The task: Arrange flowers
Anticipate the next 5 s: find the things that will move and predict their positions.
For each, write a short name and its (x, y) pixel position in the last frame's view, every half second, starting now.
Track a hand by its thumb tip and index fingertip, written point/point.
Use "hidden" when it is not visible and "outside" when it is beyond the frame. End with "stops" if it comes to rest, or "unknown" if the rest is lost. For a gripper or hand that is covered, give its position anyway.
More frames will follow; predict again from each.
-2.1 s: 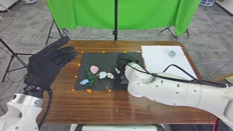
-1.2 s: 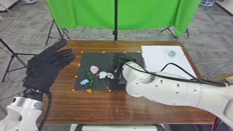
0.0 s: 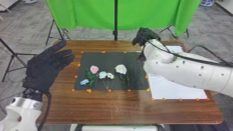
round blue-gray flower: hidden hidden (172, 54) (172, 54) (172, 53) (166, 57) hidden hidden hidden hidden (136, 66)
right hand: (141, 45)/(134, 44) (170, 41)/(163, 42) (175, 52)/(169, 52) (178, 57)/(173, 58) (177, 59)/(172, 61) (173, 59)/(169, 60) (168, 59)/(164, 60) (164, 60)/(160, 61) (158, 61)/(153, 62) (150, 64)/(145, 63) (142, 66)/(137, 65)

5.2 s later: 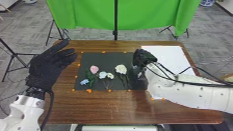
round blue-gray flower: (136, 66) (132, 71) (130, 73) stops
left hand: (67, 41)/(74, 50) (67, 41)/(73, 50) (67, 41)/(73, 50) (67, 42)/(73, 51) (68, 43)/(74, 52) (66, 45)/(72, 53) (59, 48)/(66, 57) (47, 49)/(55, 58) (44, 51)/(52, 59) (48, 51)/(55, 59) (51, 50)/(58, 58)
right hand: (139, 67)/(134, 65) (134, 72)/(130, 70) (133, 74)/(128, 72) (134, 74)/(127, 71) (134, 73)/(125, 68) (136, 62)/(128, 59) (148, 38)/(147, 46) (154, 43)/(151, 50) (153, 45)/(150, 52) (151, 47)/(149, 54) (149, 48)/(147, 55)

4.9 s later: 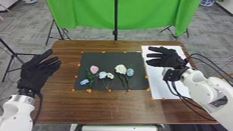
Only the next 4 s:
left hand: (51, 51)/(58, 58) (54, 47)/(60, 55) (60, 50)/(66, 58) (67, 54)/(73, 61) (65, 53)/(72, 60) (64, 52)/(70, 59) (63, 51)/(69, 59) stops
right hand: (149, 48)/(147, 55) (149, 47)/(147, 55) (147, 49)/(146, 57) (147, 49)/(145, 57) (147, 49)/(145, 57) (147, 49)/(144, 57) stops

